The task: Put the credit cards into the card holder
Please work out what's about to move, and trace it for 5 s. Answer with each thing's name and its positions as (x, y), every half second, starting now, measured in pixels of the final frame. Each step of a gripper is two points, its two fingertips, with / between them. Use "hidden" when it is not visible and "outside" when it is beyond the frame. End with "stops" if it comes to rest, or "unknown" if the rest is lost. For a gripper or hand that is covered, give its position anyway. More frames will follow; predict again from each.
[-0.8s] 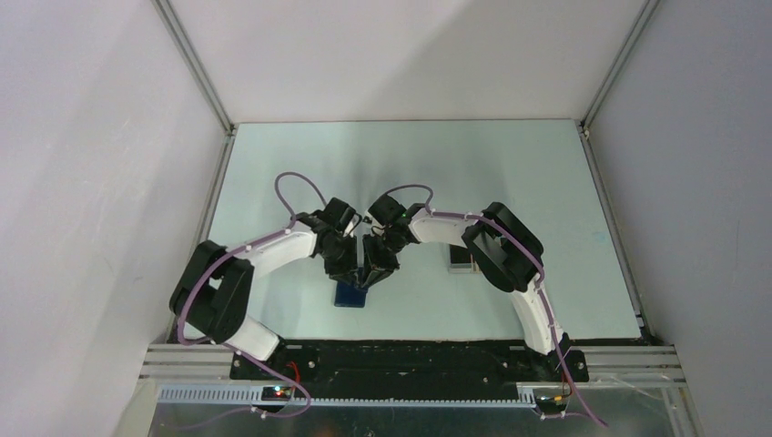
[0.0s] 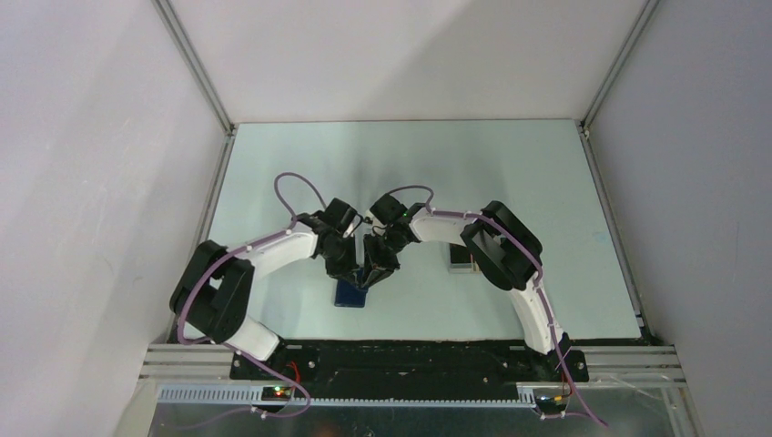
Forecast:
robot's left gripper: (355, 280)/(356, 280) (356, 272)/(356, 272) (359, 283)/(359, 283) (357, 284)/(357, 284) (346, 282)/(346, 282) (339, 279)/(339, 279) (333, 289)/(335, 288) (339, 290)/(342, 289) stops
robot's right gripper: (364, 287)/(367, 287) (363, 288)/(366, 288) (363, 288)/(366, 288) (363, 288)/(366, 289) (362, 288)/(365, 289) (361, 288)/(366, 289) (359, 293)/(371, 294) (373, 292)/(389, 294) (369, 283)/(380, 287) (366, 286)/(375, 290) (367, 288)/(375, 291)

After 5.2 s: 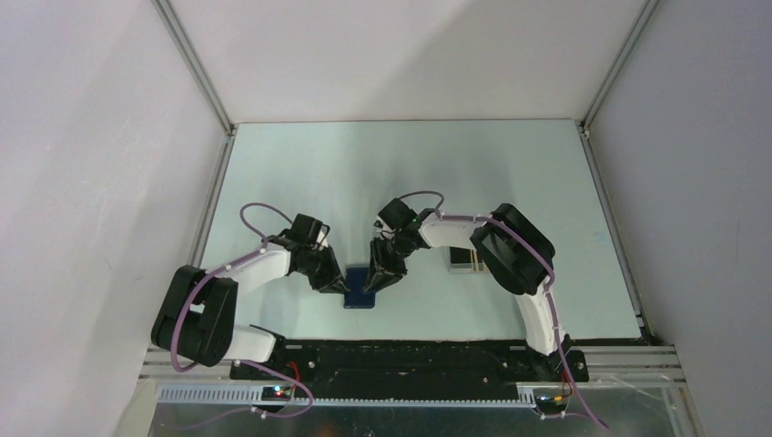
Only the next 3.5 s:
robot's left gripper: (345, 290)/(348, 288) (344, 288)/(349, 286) (350, 288)/(357, 285) (357, 289)/(363, 286) (362, 288)/(362, 288) (355, 280)/(355, 280) (347, 282)/(348, 281) (325, 261)/(353, 252)

